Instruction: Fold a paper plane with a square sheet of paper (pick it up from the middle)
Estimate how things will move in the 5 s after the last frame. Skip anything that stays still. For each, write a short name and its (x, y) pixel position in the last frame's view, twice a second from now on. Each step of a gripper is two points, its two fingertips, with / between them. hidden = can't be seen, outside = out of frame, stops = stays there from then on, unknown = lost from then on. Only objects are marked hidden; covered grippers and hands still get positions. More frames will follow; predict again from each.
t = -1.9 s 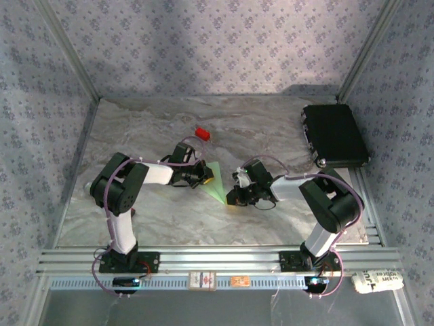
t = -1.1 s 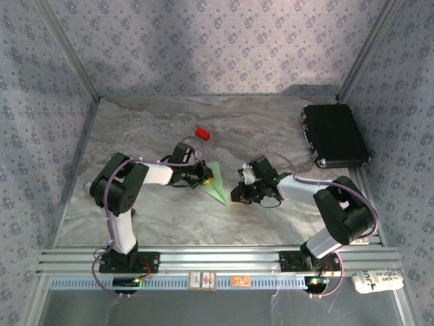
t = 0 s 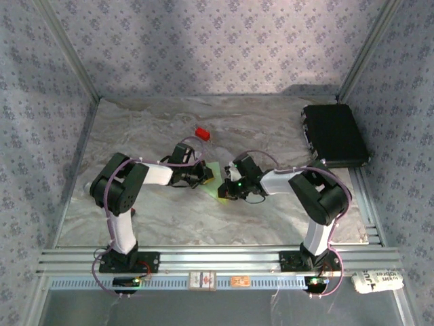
robot's right gripper: (218, 197)/(218, 197) (221, 200)/(221, 200) (226, 206)/(226, 206) (224, 197)/(224, 197) (217, 188)/(217, 188) (219, 192)/(219, 192) stops

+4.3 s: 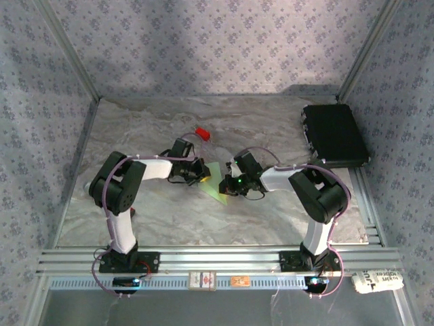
robot's left gripper: (210, 176)/(210, 176) (211, 175)/(211, 175) (211, 174)/(211, 174) (205, 168)/(205, 168) (200, 164)/(200, 164) (203, 161)/(203, 161) (216, 177)/(216, 176) stops
robot's right gripper: (220, 192)/(220, 192) (221, 193)/(221, 193) (221, 193)/(222, 193) (221, 193)/(222, 193) (222, 194)/(222, 194) (223, 194)/(223, 194) (223, 194)/(223, 194) (221, 191)/(221, 191) (213, 189)/(213, 189) (220, 197)/(220, 197) (226, 205)/(226, 205)

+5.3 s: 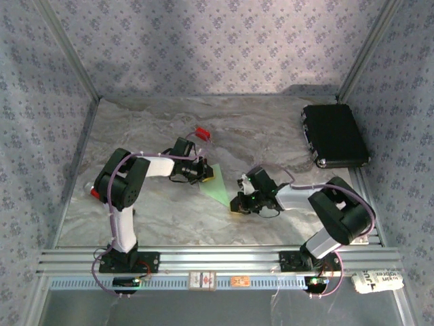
robot's left gripper: (214, 177)/(214, 177) (214, 177)/(214, 177) (214, 177)/(216, 176) (214, 177)/(214, 176) (203, 164)/(204, 164) (205, 157)/(208, 156) (215, 177)/(216, 176) stops
robot's right gripper: (230, 209)/(230, 210) (218, 188)/(218, 189) (221, 195)/(221, 196) (221, 195)/(221, 195) (221, 195)/(221, 195) (221, 195)/(221, 195) (222, 195)/(223, 195) (229, 201)/(236, 204) (229, 203)/(234, 205) (228, 203)/(233, 206) (227, 197)/(231, 200)

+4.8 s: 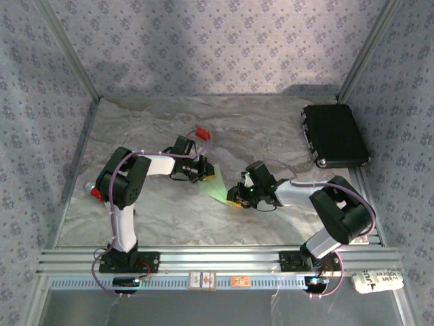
green folded paper: (214, 183) (214, 183) (214, 183) (214, 183) (214, 182) (215, 181) (229, 177) (264, 163) (245, 170) (237, 181) (233, 182)
robot's left gripper: (215, 176)/(215, 175) (215, 176)/(215, 175) (215, 176)/(215, 175) (215, 176)/(215, 175) (215, 176)/(215, 175) (215, 175)/(217, 174) (210, 163)/(218, 158) (197, 163)/(206, 158) (183, 161)/(193, 154) (184, 162)/(193, 156) (194, 168)/(201, 164)
robot's right gripper: (227, 199)/(231, 202) (226, 196)/(230, 199) (230, 203)/(235, 205) (227, 203)/(231, 206) (225, 196)/(228, 198) (225, 194)/(226, 195) (239, 190)/(240, 190) (272, 178)/(272, 178) (250, 190)/(251, 189) (232, 196)/(239, 193) (234, 188)/(235, 188)

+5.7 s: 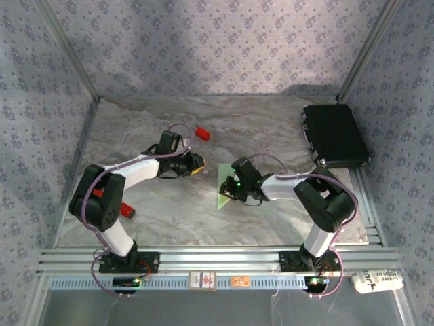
robot's left gripper: (201, 168)/(205, 166) (216, 167)/(218, 166) (224, 170)/(225, 169) (223, 174)/(224, 173) stops
robot's right gripper: (221, 192)/(222, 193) (232, 178)/(234, 180) (240, 182)/(243, 185) (239, 185)/(244, 189) (238, 185)/(243, 188) (236, 185)/(241, 189) (236, 185)/(241, 189) (234, 183)/(238, 187) (233, 179)/(238, 184) (230, 172)/(236, 176) (233, 174)/(235, 176)

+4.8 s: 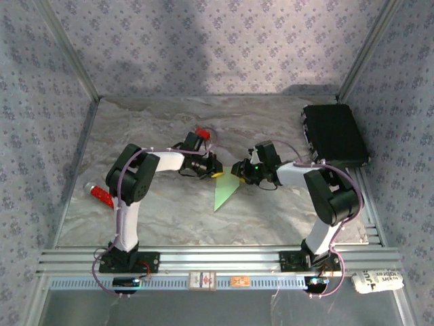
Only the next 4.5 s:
robot's left gripper: (223, 174)/(224, 173) (221, 174)/(223, 173) (223, 175)/(225, 174) (223, 178)/(224, 177) (223, 178)/(225, 176) (215, 178)/(220, 176) (219, 188)/(229, 189) (222, 194)/(232, 201) (222, 192)/(230, 199) (222, 192)/(228, 197)
robot's right gripper: (231, 173)/(236, 176) (235, 176)/(235, 176) (237, 177)/(237, 177) (235, 177)/(237, 178) (236, 179)/(237, 179) (239, 178)/(239, 178) (239, 176)/(239, 176) stops

